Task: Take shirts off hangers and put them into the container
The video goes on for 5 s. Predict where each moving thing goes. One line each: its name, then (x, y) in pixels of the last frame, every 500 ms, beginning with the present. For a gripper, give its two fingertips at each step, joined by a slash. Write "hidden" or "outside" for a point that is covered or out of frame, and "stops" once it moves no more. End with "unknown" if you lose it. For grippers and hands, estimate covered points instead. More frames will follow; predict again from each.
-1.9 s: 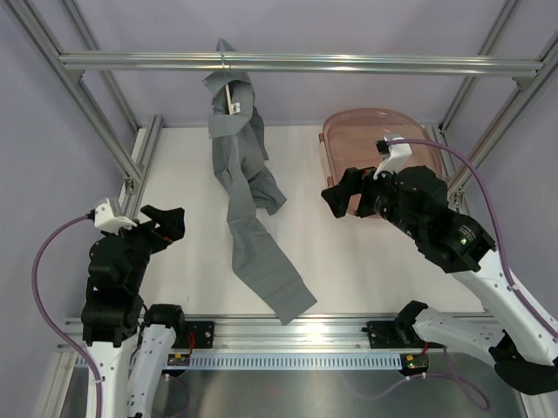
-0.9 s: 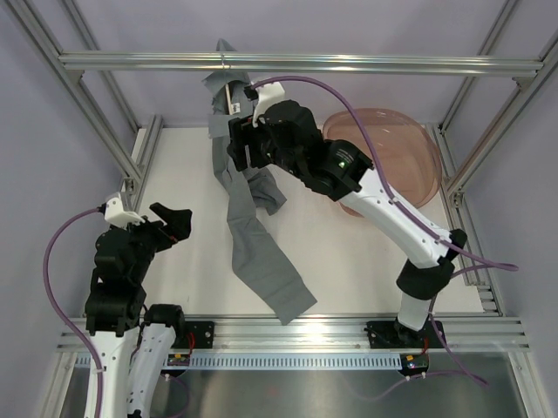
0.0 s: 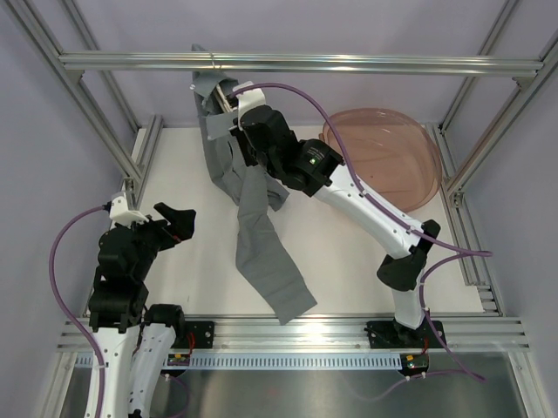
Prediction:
grey shirt: (248, 190) (253, 196) (259, 202) (255, 215) (252, 228) (251, 232) (250, 233) (250, 233) (249, 233) (252, 231) (257, 235)
cream clothes hanger: (223, 104) (232, 125) (241, 147) (230, 183) (218, 200) (216, 204) (216, 203) (214, 199) (212, 199) (212, 199) (226, 210)
robot's left gripper: (166, 220)/(193, 210) (168, 216)/(195, 208) (180, 187)/(204, 191) (197, 171)/(217, 181) (201, 173)/(216, 180) (206, 177)/(212, 180) (213, 181)/(213, 181) (208, 174)/(208, 174) (206, 176)/(206, 176) (207, 177)/(207, 177) (214, 176)/(214, 176)
robot's right gripper: (246, 142)/(246, 142) (251, 136)/(251, 136) (272, 166)/(273, 166) (265, 214)/(266, 213) (256, 228)/(257, 228) (258, 230)/(258, 230) (258, 231)/(260, 229) (280, 241)/(297, 222) (277, 241)/(294, 222) (294, 221)/(294, 221) (354, 236)/(354, 236)

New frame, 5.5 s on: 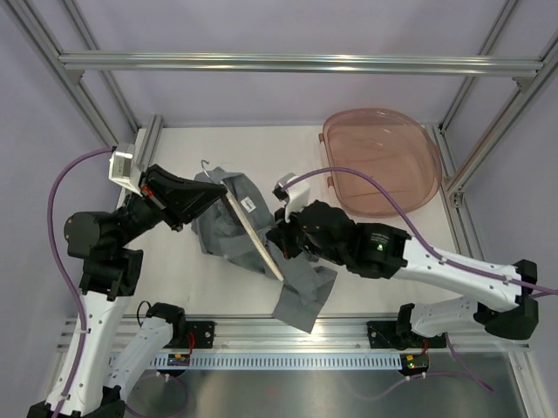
grey shirt: (262, 240) (267, 249) (271, 253) stops
cream clothes hanger: (243, 223) (242, 235) (252, 238) (261, 234) (260, 233) (255, 233) (250, 233) (227, 208) (207, 154) (201, 120) (214, 118)
robot's left gripper: (224, 186)/(224, 186) (225, 214)/(225, 214) (251, 209)/(251, 209) (256, 203)/(256, 203) (266, 204)/(267, 204) (266, 199)/(267, 199) (250, 189)/(264, 200) (193, 181)/(224, 195) (172, 212)/(196, 210) (172, 216)/(195, 215) (181, 218)/(203, 217)
robot's right gripper: (269, 233)/(269, 233) (308, 217)/(308, 217) (300, 230)/(322, 221) (325, 195)/(342, 187) (291, 236)/(304, 224) (284, 246)/(294, 236) (287, 239)/(287, 239) (257, 235)/(257, 235) (231, 159)/(231, 159) (230, 144)/(230, 144) (237, 167)/(237, 167)

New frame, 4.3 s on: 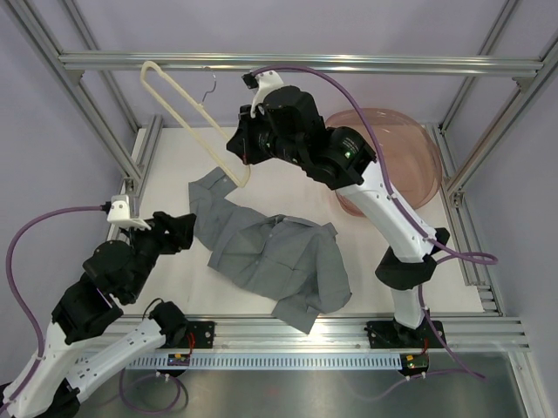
cream clothes hanger: (196, 120) (210, 118) (223, 116) (230, 108) (236, 98) (237, 96) (238, 96) (241, 96) stops
robot's left gripper: (170, 216)/(193, 214) (178, 219)/(201, 218) (183, 217)/(205, 216) (183, 219)/(205, 218) (186, 218)/(208, 218) (187, 218)/(209, 218) (188, 219)/(209, 218) (187, 220)/(208, 220) (198, 223)/(221, 222) (207, 229)/(230, 228) (211, 230)/(234, 230)
robot's right gripper: (231, 145)/(231, 145) (233, 166)/(233, 166) (247, 139)/(247, 139) (253, 132)/(253, 132) (255, 123)/(255, 123) (256, 119)/(256, 119) (255, 121)/(255, 121) (245, 122)/(258, 118) (283, 169)/(318, 156) (302, 251)/(329, 238) (308, 241)/(308, 241)

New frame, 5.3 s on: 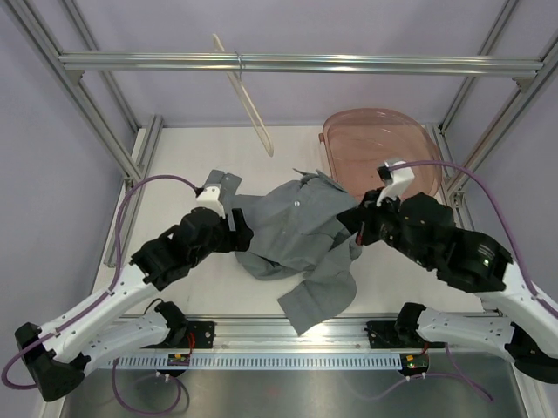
grey shirt: (297, 240) (327, 263) (354, 283) (347, 298) (344, 302) (341, 303) (331, 306) (323, 293) (358, 222) (380, 176) (367, 175)
robot's right gripper: (340, 214)/(340, 214) (400, 244)/(400, 244) (319, 197)/(319, 197) (333, 239)/(333, 239) (321, 284)/(351, 277) (306, 313)/(334, 302) (297, 314)/(314, 307) (306, 301)/(307, 300) (364, 197)/(365, 197) (360, 167)/(360, 167) (381, 152)/(381, 152)

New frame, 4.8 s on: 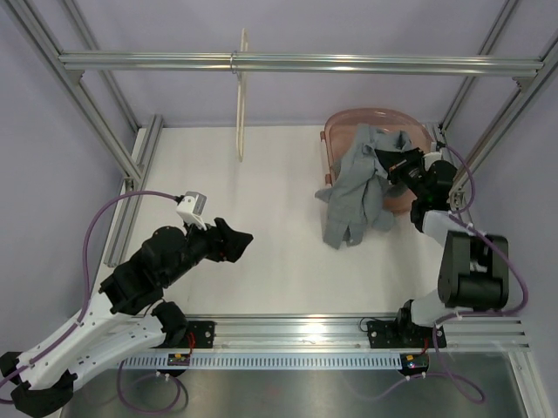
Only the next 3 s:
grey shirt: (365, 181) (371, 162) (385, 131) (382, 136) (370, 155) (366, 162) (366, 162)
robot's left gripper: (230, 231)/(251, 235) (231, 231)/(253, 235) (235, 233)/(257, 238) (234, 233)/(256, 238) (237, 233)/(258, 239) (234, 237)/(256, 242) (230, 242)/(256, 246)
robot's right gripper: (373, 153)/(373, 154) (382, 136)/(382, 137) (393, 110)/(393, 110) (387, 115)/(387, 115) (368, 137)/(383, 150) (374, 169)/(392, 181) (354, 220)/(374, 223)

